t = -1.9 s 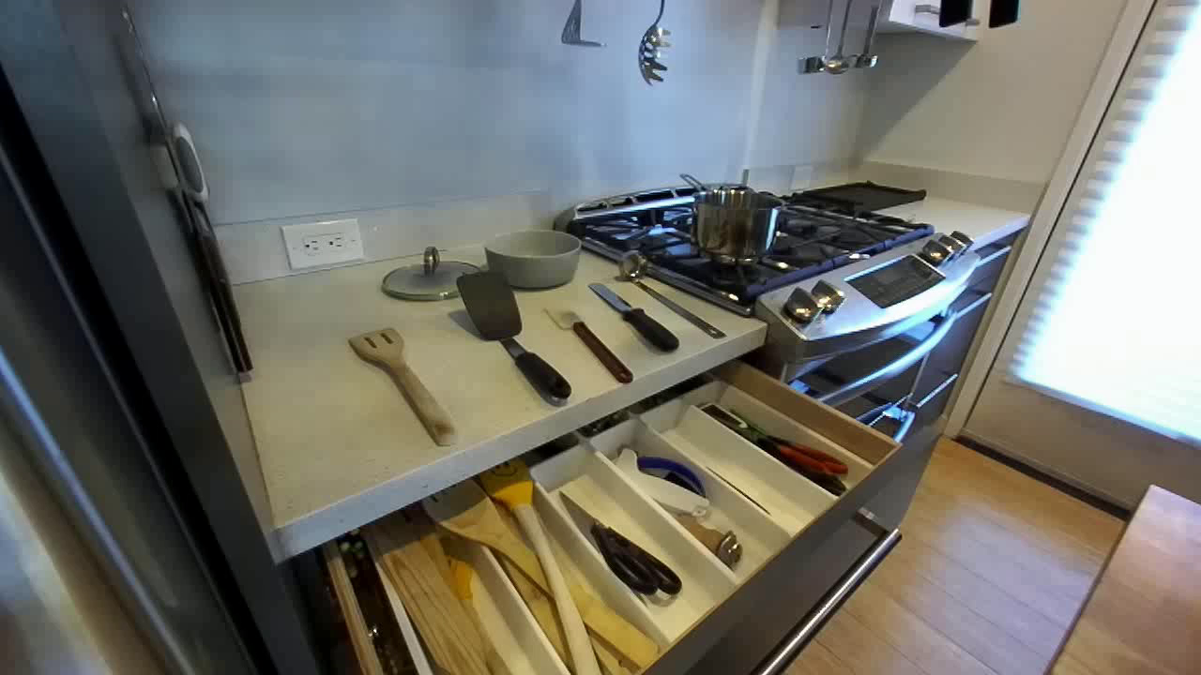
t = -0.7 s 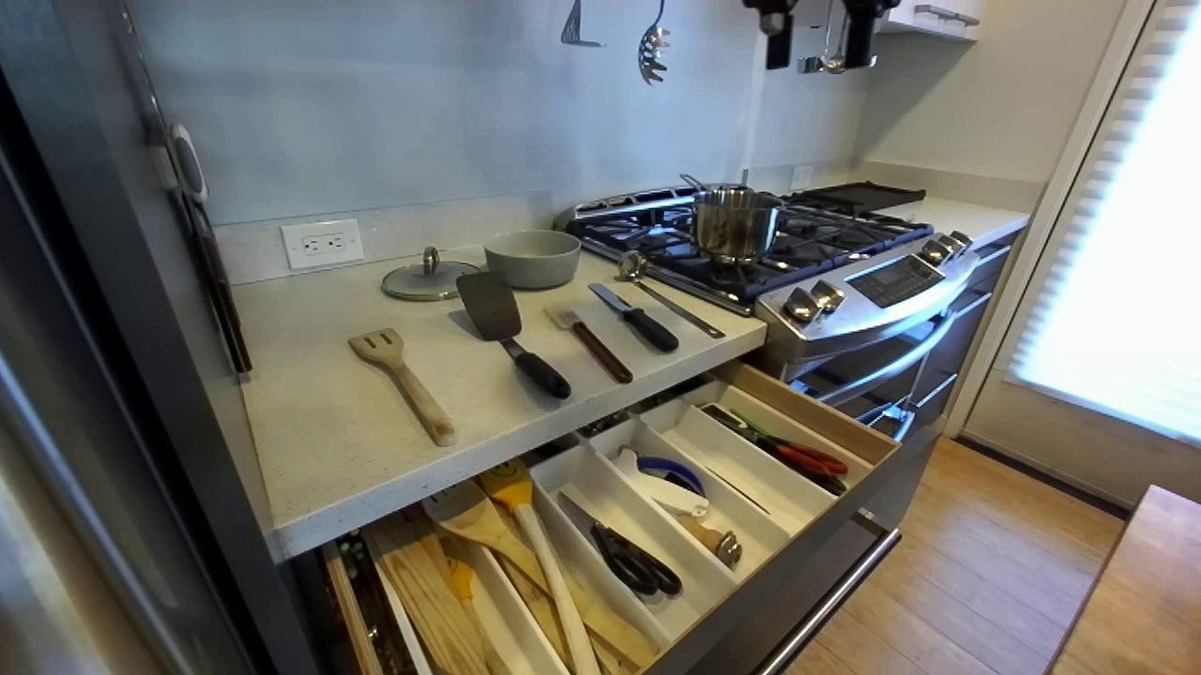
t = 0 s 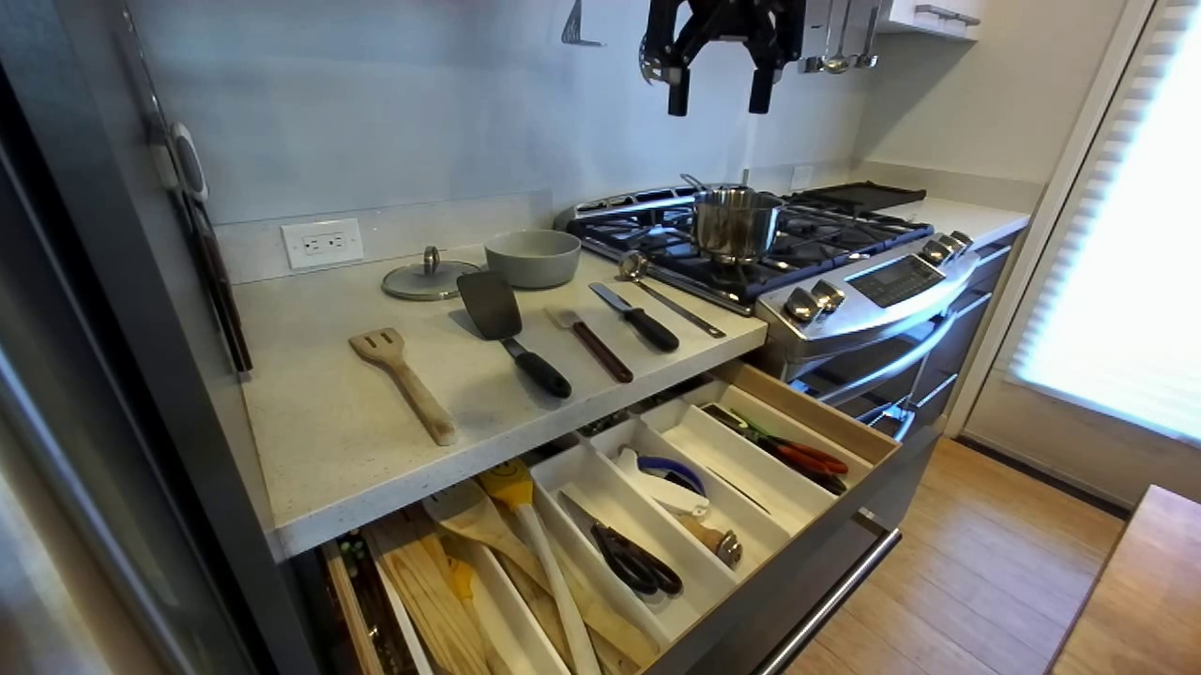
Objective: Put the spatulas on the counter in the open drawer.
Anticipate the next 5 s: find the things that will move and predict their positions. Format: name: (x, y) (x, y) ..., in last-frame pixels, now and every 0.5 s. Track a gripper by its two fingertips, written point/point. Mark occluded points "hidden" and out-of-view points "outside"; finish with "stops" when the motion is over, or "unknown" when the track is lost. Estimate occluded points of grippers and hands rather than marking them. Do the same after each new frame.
wooden slotted spatula: (400, 379) (400, 379) (400, 379) (400, 379) (400, 379) (400, 379) (401, 379) (402, 379) (398, 381) (375, 379) (373, 384)
gripper: (756, 113)/(682, 117) (708, 141)/(633, 148) (589, 247)/(509, 264) (562, 263)/(484, 281) (507, 283)/(433, 302) (477, 317)/(406, 339) (453, 335)/(381, 356) (440, 360)/(373, 380) (414, 376)/(388, 385) (382, 378)/(363, 383) (382, 375)/(359, 381)

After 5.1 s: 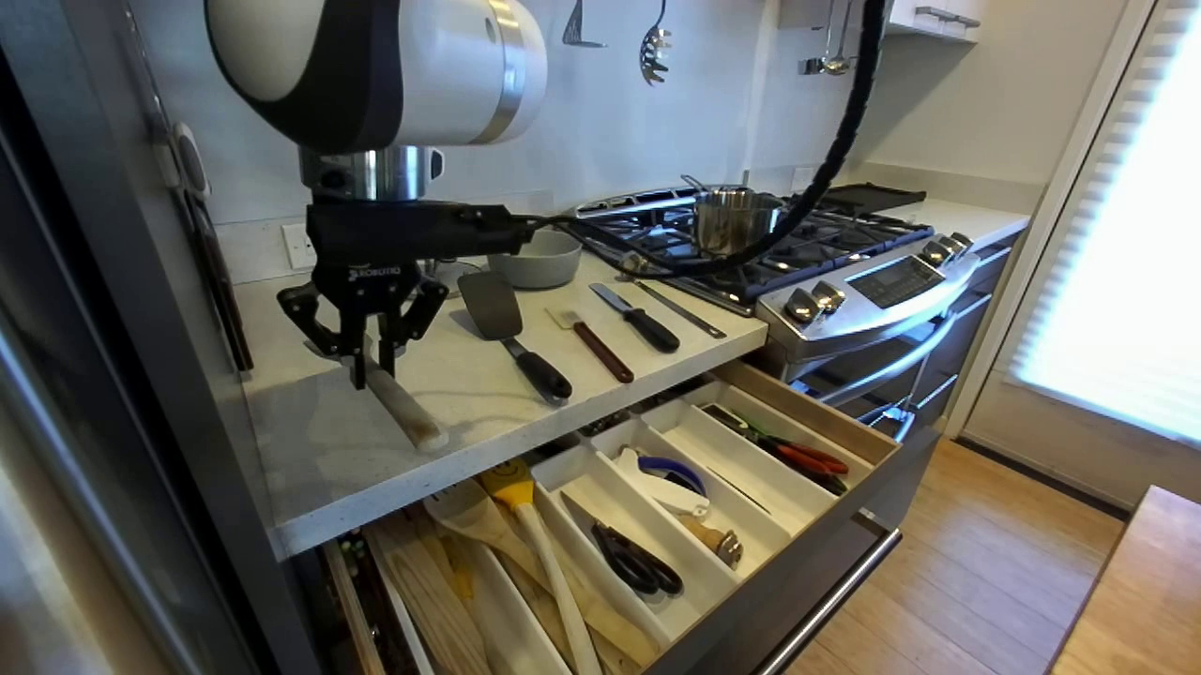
wooden slotted spatula: (373, 384) (456, 427) (582, 482) (622, 521) (561, 535) (526, 548) (511, 563) (496, 577) stops
gripper: (386, 378)/(362, 383) (452, 420)/(425, 427) (575, 485)/(549, 496) (612, 520)/(590, 532) (558, 521)/(537, 531) (521, 526)/(501, 535) (507, 502)/(454, 523) (499, 404)/(410, 426) (572, 325)/(500, 334) (582, 325)/(518, 337) (554, 366)/(511, 376)

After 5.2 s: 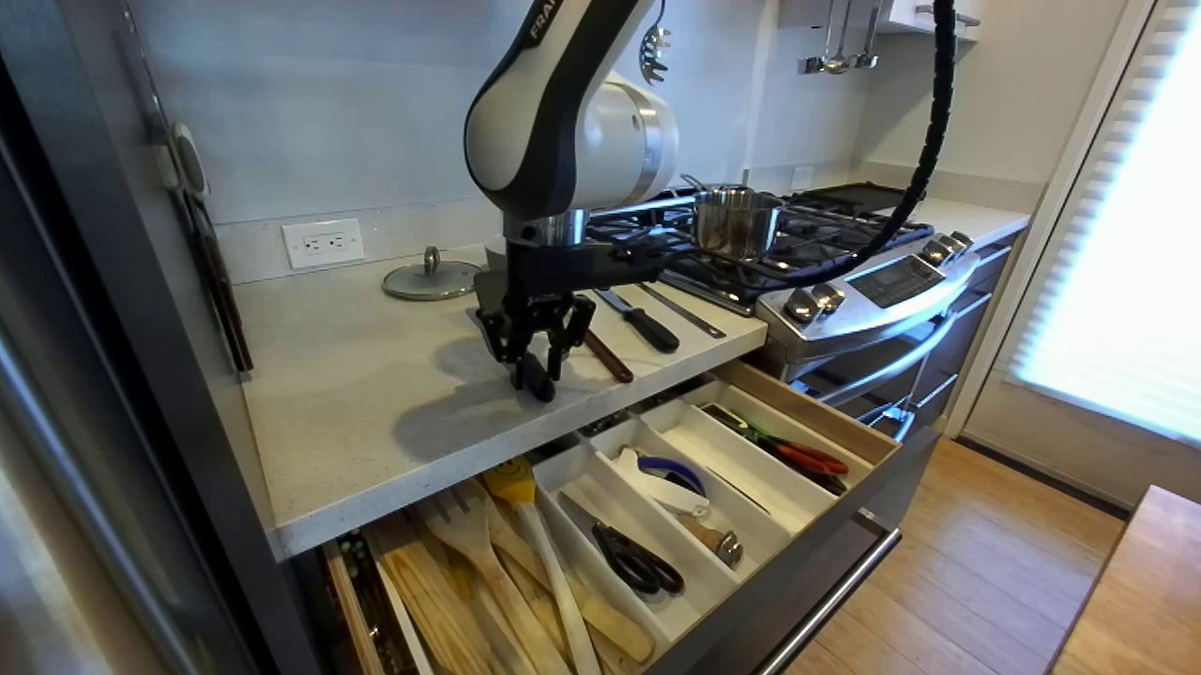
wide black spatula: (512, 336) (512, 336) (497, 321) (484, 317) (540, 353) (635, 419) (693, 494) (681, 502) (655, 499) (629, 501) (612, 505)
gripper: (552, 378)/(519, 386) (554, 378)/(516, 388) (540, 370)/(518, 375) (542, 362)/(516, 365) (604, 382)/(571, 384) (740, 433)/(704, 438) (798, 506)/(763, 516) (770, 525)/(741, 537) (727, 525)/(701, 536) (691, 529)/(667, 541) (667, 540)/(644, 551)

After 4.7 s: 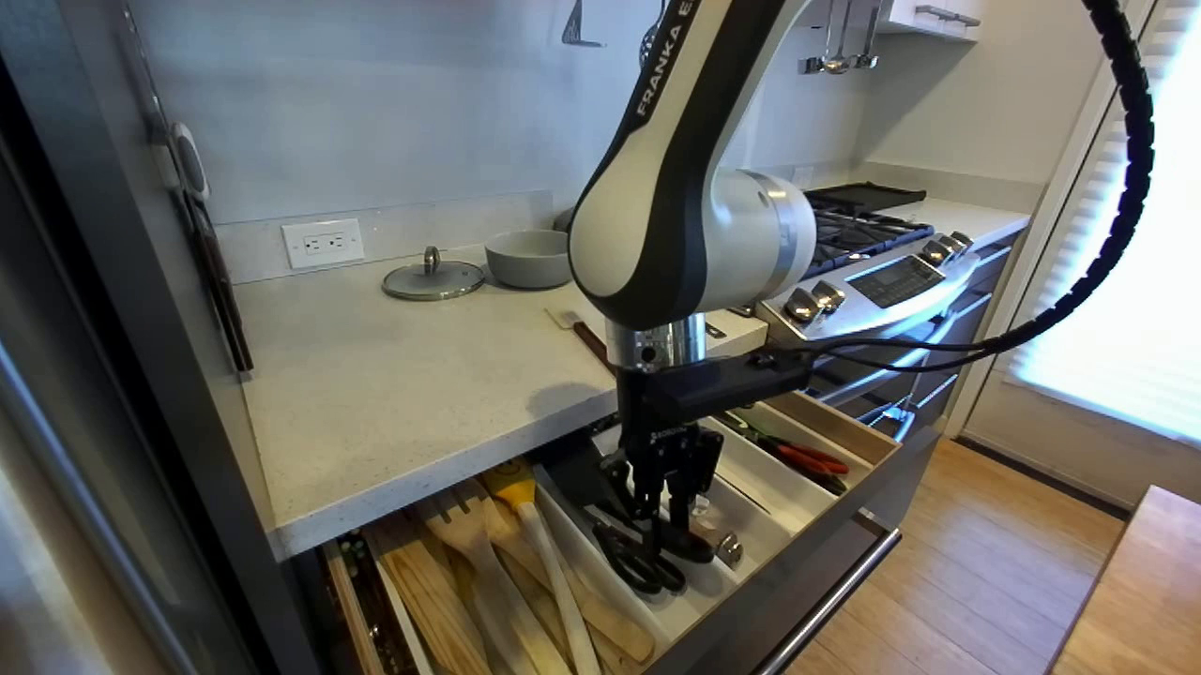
small spatula with red-brown handle: (589, 343) (589, 343) (589, 343) (589, 343) (589, 343) (589, 343) (589, 343) (589, 343) (594, 345) (616, 338) (645, 328)
gripper: (679, 536)/(656, 547) (661, 543)/(636, 556) (659, 504)/(598, 532) (660, 379)/(590, 397) (637, 341)/(565, 353) (682, 301)/(619, 316) (660, 312)/(599, 324) (640, 333)/(582, 344) (616, 349)/(594, 353) (606, 350)/(593, 353) (656, 330)/(642, 335)

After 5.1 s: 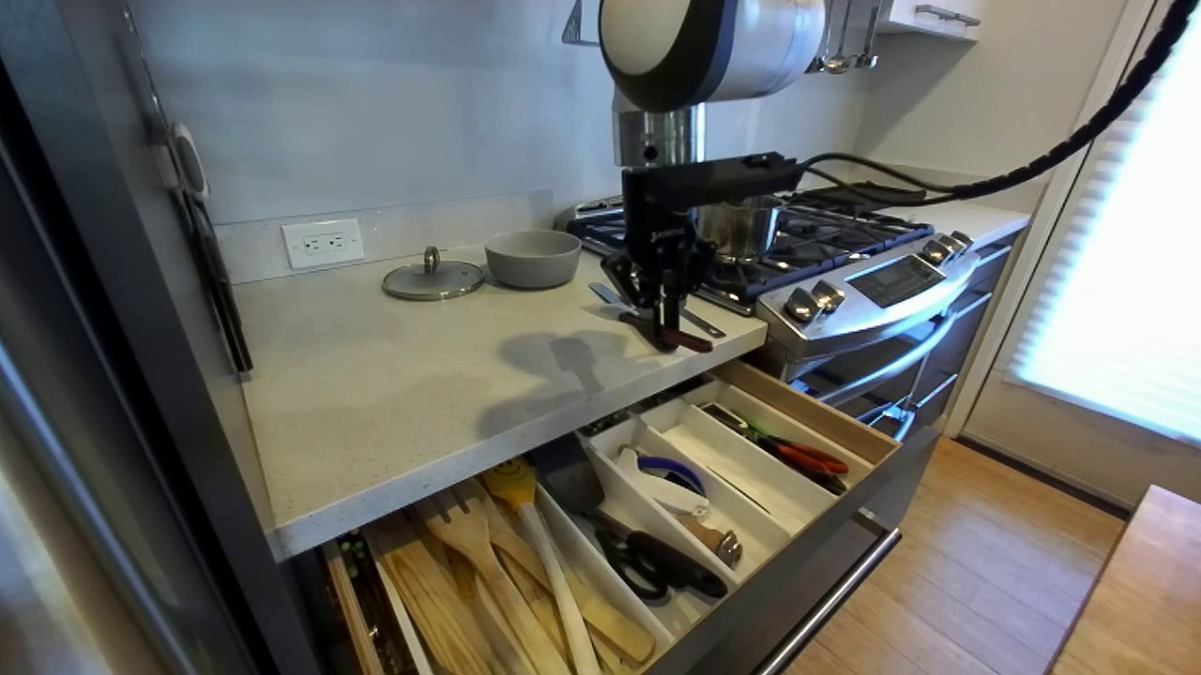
small spatula with red-brown handle: (649, 326) (742, 352) (786, 396) (740, 427) (705, 442) (674, 446) (668, 450) (675, 462) (682, 477) (688, 492) (691, 497)
gripper: (669, 330)/(655, 335) (771, 345)/(758, 352) (827, 389)/(815, 399) (759, 429)/(747, 437) (727, 450)/(716, 458) (692, 448)/(681, 456) (688, 457)/(677, 464) (694, 466)/(684, 474) (703, 469)/(689, 481) (712, 409)/(672, 436) (713, 314)/(659, 331)

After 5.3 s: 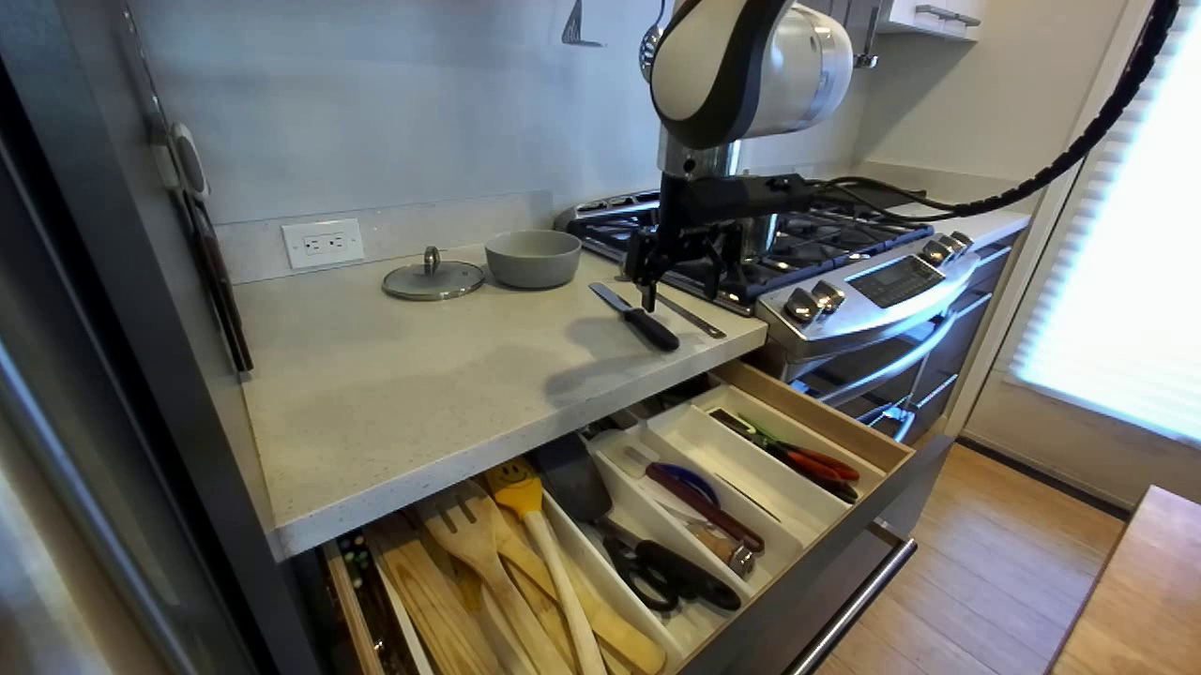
narrow metal spatula with black handle: (636, 317) (636, 317) (634, 317) (632, 318) (631, 319) (658, 313) (735, 342) (802, 370) (821, 392) (802, 416) (781, 439)
gripper: (707, 297)/(651, 310) (685, 290)/(630, 300) (666, 305)/(613, 315) (652, 323)/(617, 331) (645, 324)/(629, 327) (670, 316)/(653, 320) (744, 346)/(727, 352) (818, 372)/(802, 379) (850, 387)/(836, 396) (820, 415)/(807, 425) (799, 440)/(785, 449)

